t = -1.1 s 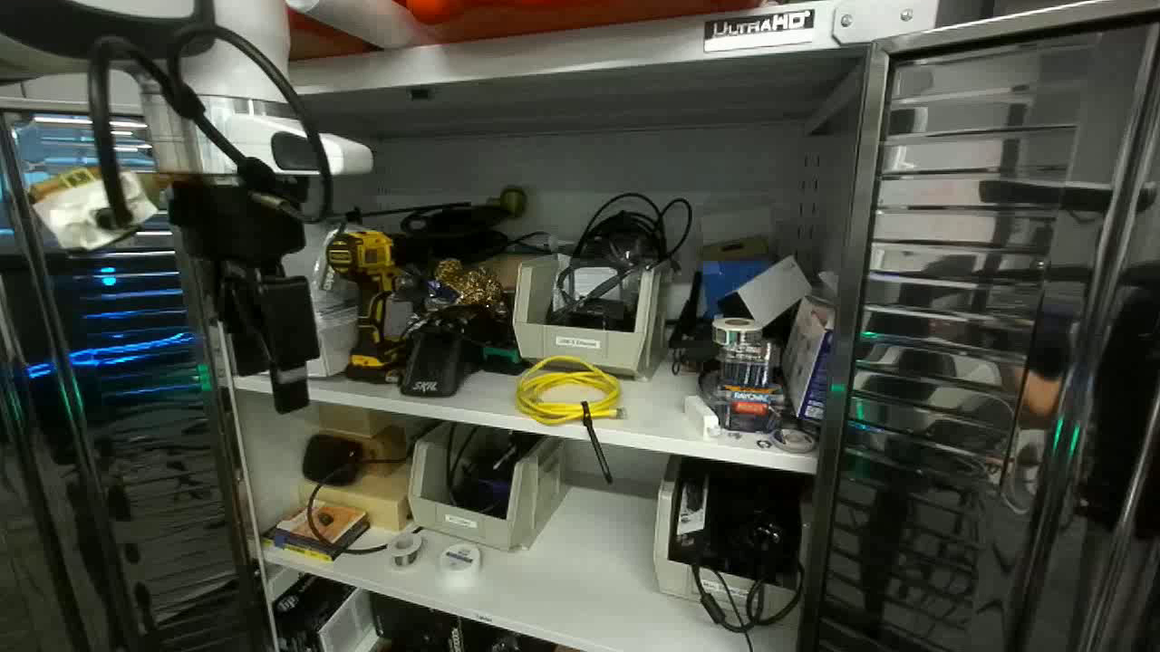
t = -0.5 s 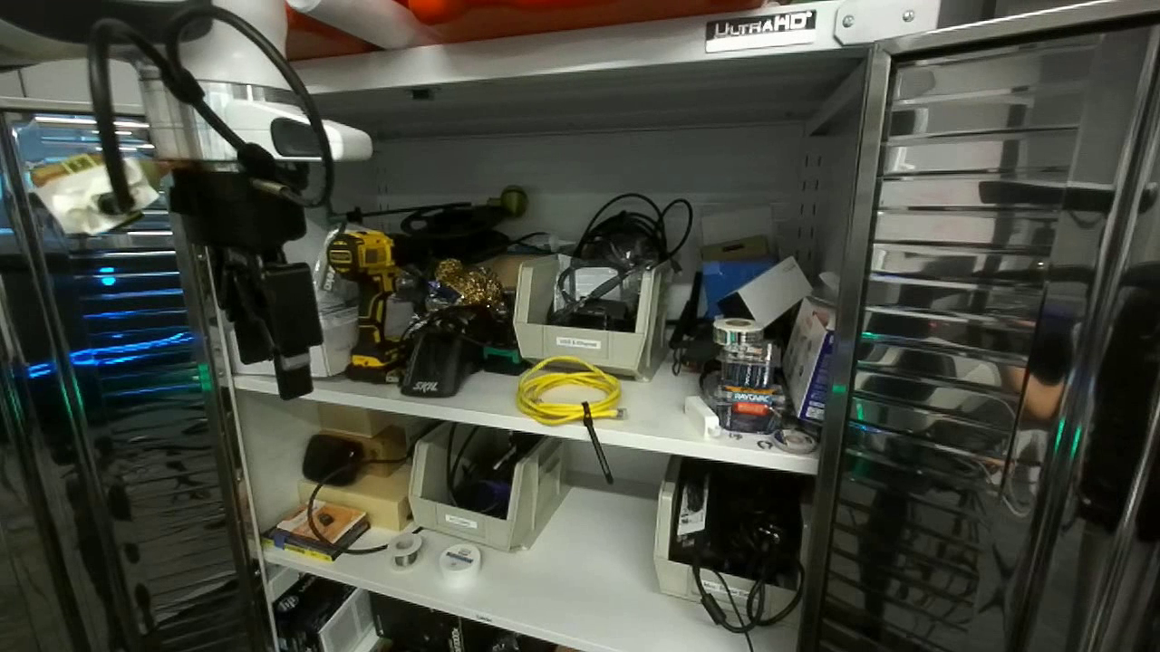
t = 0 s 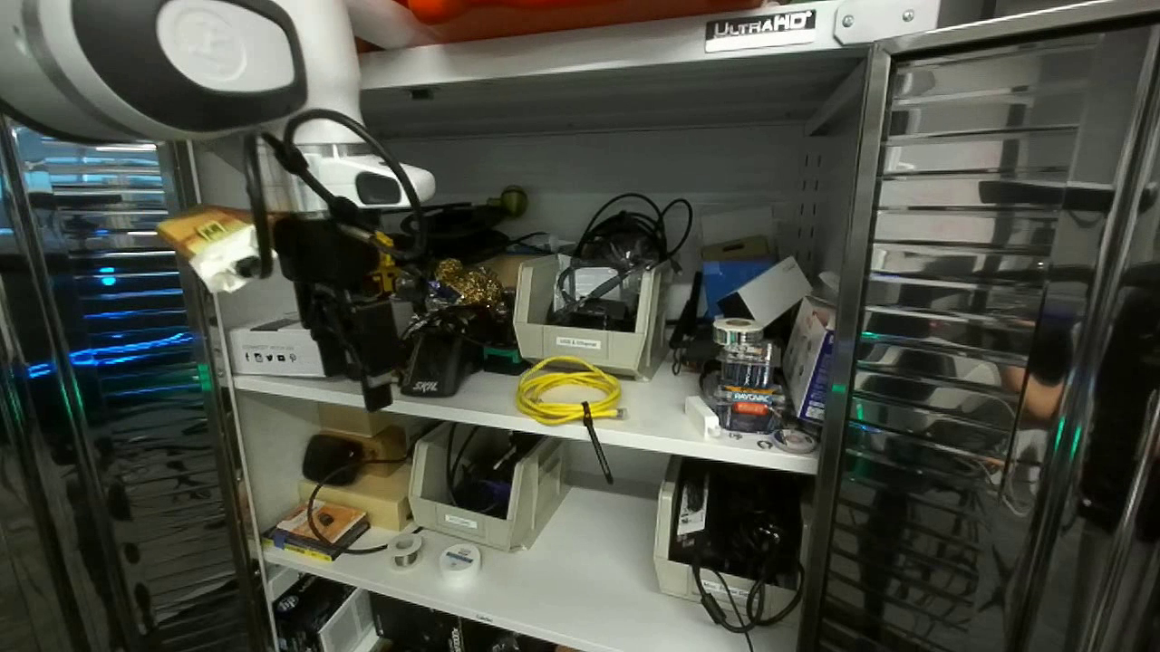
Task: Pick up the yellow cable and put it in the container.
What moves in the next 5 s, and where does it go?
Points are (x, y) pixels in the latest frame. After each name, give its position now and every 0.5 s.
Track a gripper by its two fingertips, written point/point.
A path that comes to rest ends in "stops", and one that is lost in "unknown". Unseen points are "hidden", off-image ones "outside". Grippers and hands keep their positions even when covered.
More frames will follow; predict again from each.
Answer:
coiled yellow cable: (569, 391) (569, 391) (569, 391) (569, 391) (569, 391) (569, 391) (570, 391) (571, 391) (572, 389) (561, 386) (539, 345)
gripper: (380, 405)/(339, 374) (463, 425)/(431, 389) (533, 410)/(510, 372) (572, 409)/(552, 375) (572, 414)/(555, 383) (575, 419)/(558, 395) (579, 431)/(558, 410) (575, 421)/(564, 410) (585, 418)/(582, 413) (580, 408)/(576, 404) (558, 362)/(554, 359)

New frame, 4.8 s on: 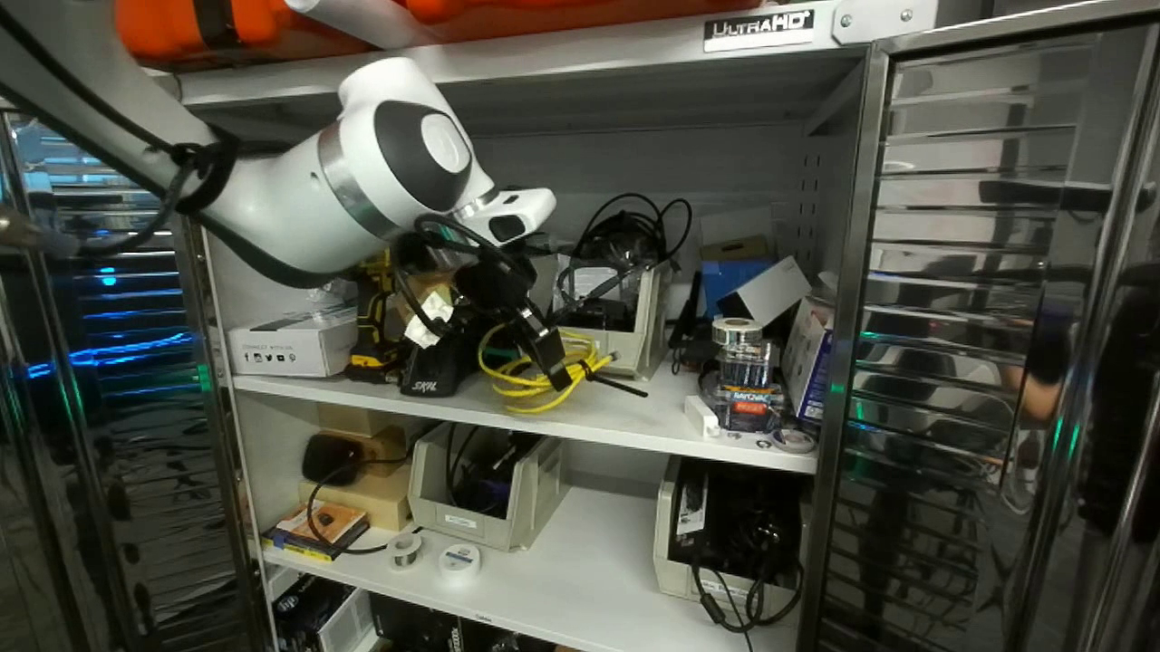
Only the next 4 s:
coiled yellow cable: (540, 368) (538, 312) (562, 263) (569, 254) (574, 261) (580, 281) stops
gripper: (565, 386)/(561, 382) (565, 324)/(560, 321) (578, 282)/(574, 278) (589, 269)/(586, 265) (602, 277)/(598, 272) (606, 271)/(588, 249) (595, 289)/(572, 260) (562, 332)/(541, 297) (488, 395)/(472, 357)

